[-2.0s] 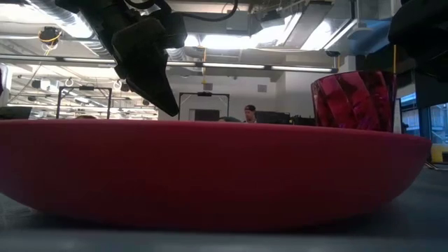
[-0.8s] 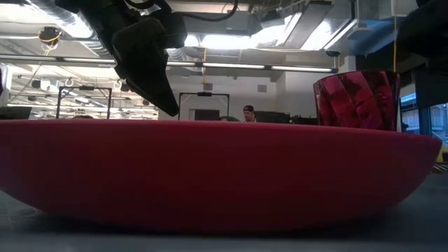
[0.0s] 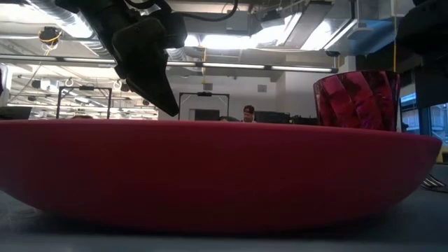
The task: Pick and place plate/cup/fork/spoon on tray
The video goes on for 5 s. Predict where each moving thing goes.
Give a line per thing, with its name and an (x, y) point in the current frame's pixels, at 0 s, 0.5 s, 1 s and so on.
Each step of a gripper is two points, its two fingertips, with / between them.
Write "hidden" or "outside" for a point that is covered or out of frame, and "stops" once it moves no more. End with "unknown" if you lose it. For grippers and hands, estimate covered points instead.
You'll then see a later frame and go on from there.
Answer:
red faceted cup: (356, 125) (356, 125) (356, 125) (356, 125) (356, 125) (343, 126) (335, 128) stops
robot's left gripper: (177, 115)/(178, 114) (177, 115)/(178, 114) (164, 122)/(164, 121) (134, 82)/(133, 79) (125, 82)/(124, 79) stops
robot's right gripper: outside outside (370, 32)/(375, 40) (430, 12)/(425, 28) (426, 65)/(422, 73) (385, 81)/(386, 84) (377, 83)/(379, 85) outside outside outside outside

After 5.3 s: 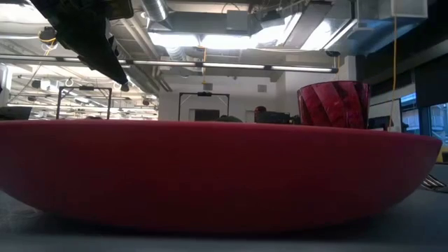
metal spoon: hidden (438, 103) (441, 136) (442, 163) (441, 169) (441, 170) (441, 171) (441, 171) hidden hidden hidden
robot's right gripper: outside outside outside outside outside outside outside outside outside outside (411, 161)/(428, 167)

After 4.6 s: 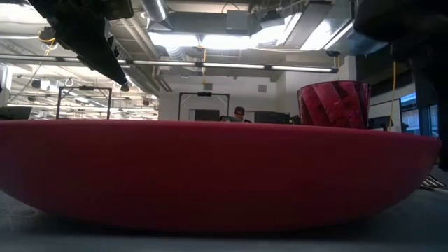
red faceted cup: (333, 128) (333, 128) (333, 128) (330, 128) (326, 128) (322, 128) (318, 129) (317, 129) (315, 129) (312, 129) (311, 129)
robot's right gripper: outside (398, 166)/(414, 171) (387, 173)/(396, 175) (373, 182)/(381, 184) (387, 192)/(395, 193) (388, 175)/(396, 177) (394, 173)/(403, 174) (350, 56)/(356, 58) (353, 52)/(351, 53) (343, 82)/(338, 76) (330, 109)/(325, 100)

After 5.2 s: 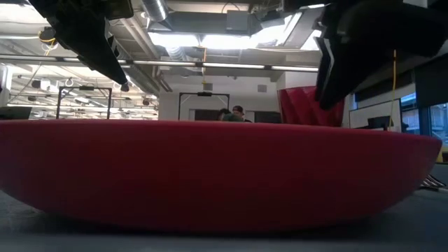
red faceted cup: (311, 130) (319, 119) (326, 120) (333, 125) stops
robot's right gripper: (329, 109)/(324, 101) (322, 97)/(321, 96) (333, 95)/(332, 94) (335, 96)/(333, 93) (332, 84)/(332, 81) outside outside outside outside outside outside

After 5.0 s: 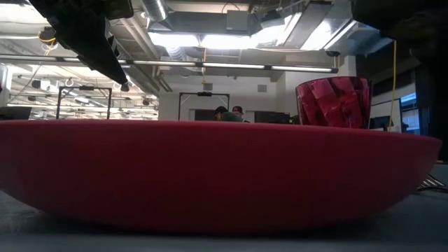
robot's right gripper: outside outside outside outside outside outside outside outside outside (342, 20)/(339, 27) outside

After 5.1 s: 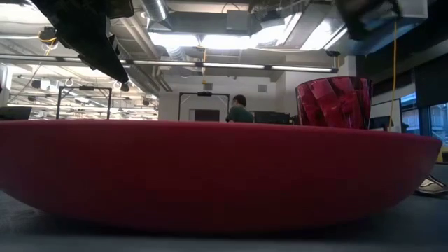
robot's right gripper: outside outside (421, 17)/(413, 22) (400, 35)/(394, 38) (398, 35)/(393, 38) (386, 44)/(382, 47) stops

